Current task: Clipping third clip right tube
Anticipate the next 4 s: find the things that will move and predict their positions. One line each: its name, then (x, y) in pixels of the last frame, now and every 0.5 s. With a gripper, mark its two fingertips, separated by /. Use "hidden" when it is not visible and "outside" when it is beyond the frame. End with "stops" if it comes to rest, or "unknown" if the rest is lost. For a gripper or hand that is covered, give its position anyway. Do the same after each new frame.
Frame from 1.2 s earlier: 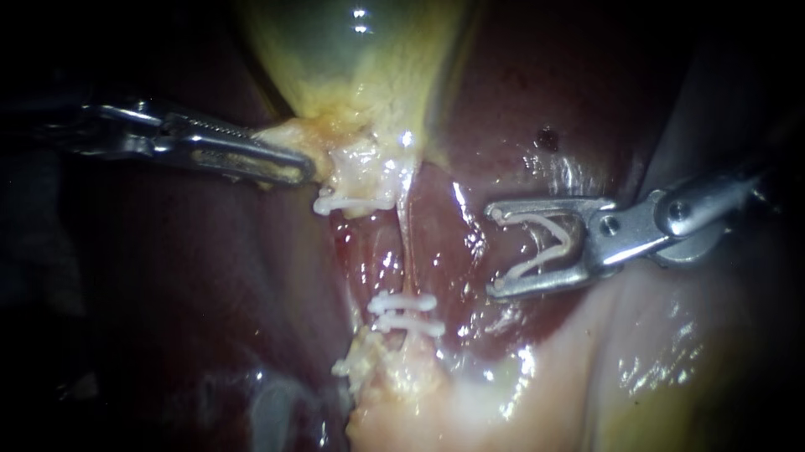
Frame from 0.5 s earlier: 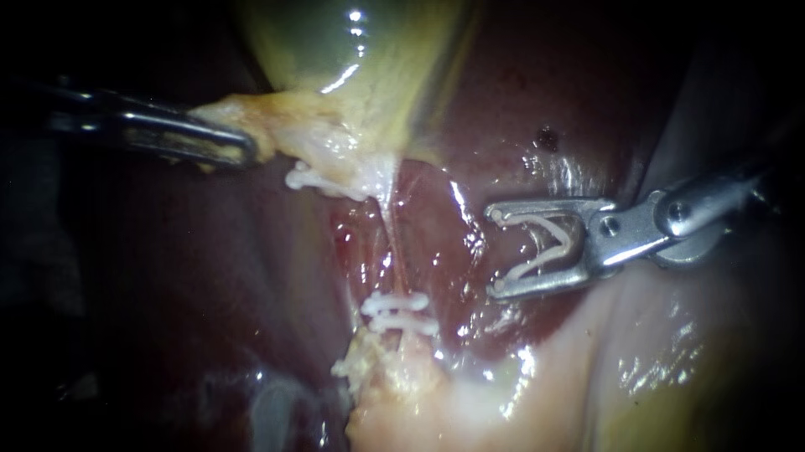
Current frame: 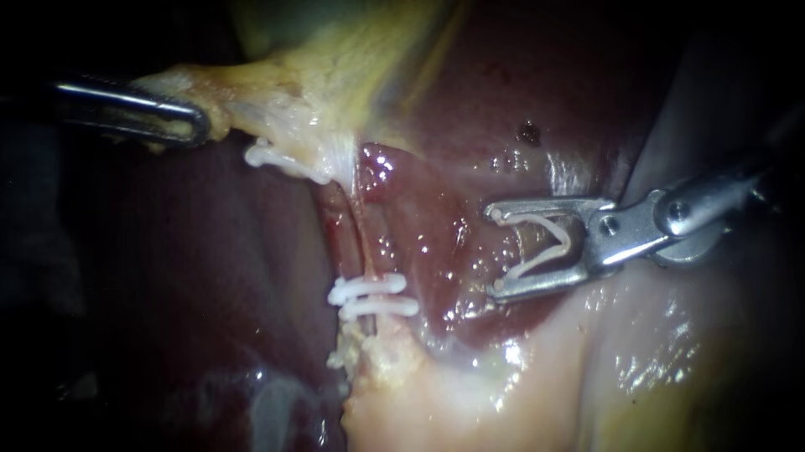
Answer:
white V-shaped surgical clip: (536, 244) (492, 233) (449, 222) (404, 213) (363, 215) (344, 225) (340, 231) stops
right gripper: (485, 210)/(488, 298) (448, 201)/(444, 281) (410, 193)/(399, 265) (370, 185)/(353, 250) (328, 187)/(313, 249) (304, 201)/(296, 262) (296, 212)/(293, 268) (296, 223)/(295, 262) (297, 233)/(296, 255)

